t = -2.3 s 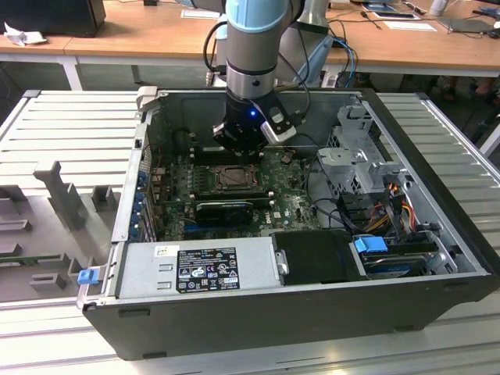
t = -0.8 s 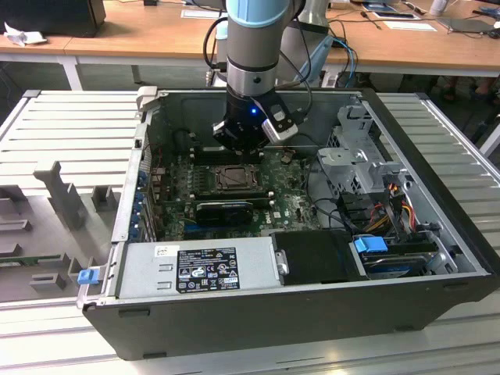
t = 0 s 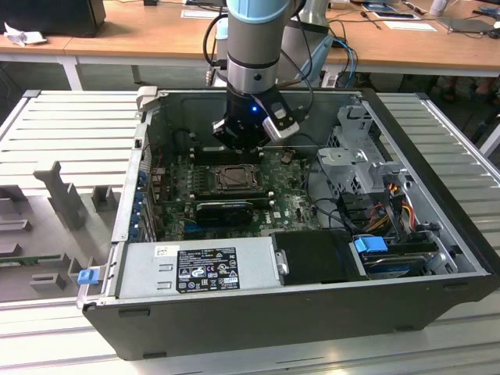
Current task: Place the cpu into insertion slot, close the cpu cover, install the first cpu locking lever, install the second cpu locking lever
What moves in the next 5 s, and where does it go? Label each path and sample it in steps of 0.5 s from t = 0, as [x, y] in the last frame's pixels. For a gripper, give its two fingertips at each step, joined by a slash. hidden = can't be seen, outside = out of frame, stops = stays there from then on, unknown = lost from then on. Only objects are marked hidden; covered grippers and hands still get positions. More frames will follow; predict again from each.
gripper: [245, 162]/[245, 162] [245, 163]/[245, 163] [246, 161]/[245, 161] [246, 163]/[245, 163] [246, 164]/[246, 164] [246, 163]/[246, 163] [247, 164]/[246, 164] [247, 167]/[247, 167] [248, 165]/[247, 165] [248, 169]/[248, 169] [248, 175]/[248, 175]

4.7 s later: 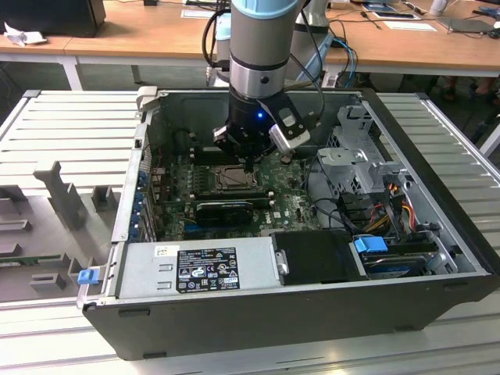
gripper: [248, 171]/[248, 171] [248, 176]/[247, 176] [247, 179]/[246, 179] [244, 182]/[244, 182] [234, 182]/[234, 182] [234, 182]/[233, 182] [231, 183]/[231, 183] [226, 184]/[226, 184] [223, 185]/[223, 185] [221, 188]/[221, 188] [220, 189]/[220, 189]

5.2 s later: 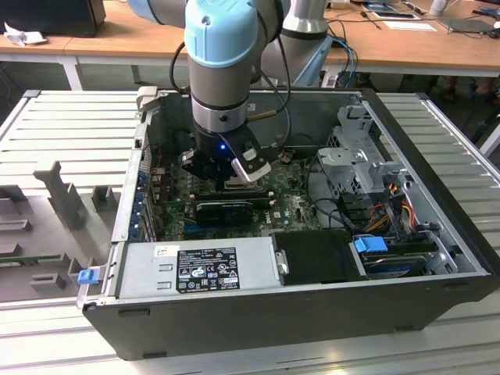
gripper: [220, 188]/[219, 188] [220, 186]/[219, 186] [220, 187]/[219, 187] [220, 184]/[220, 184] [225, 180]/[225, 180] [230, 181]/[230, 181] [225, 184]/[225, 184] [218, 186]/[218, 186] [217, 189]/[217, 189] stops

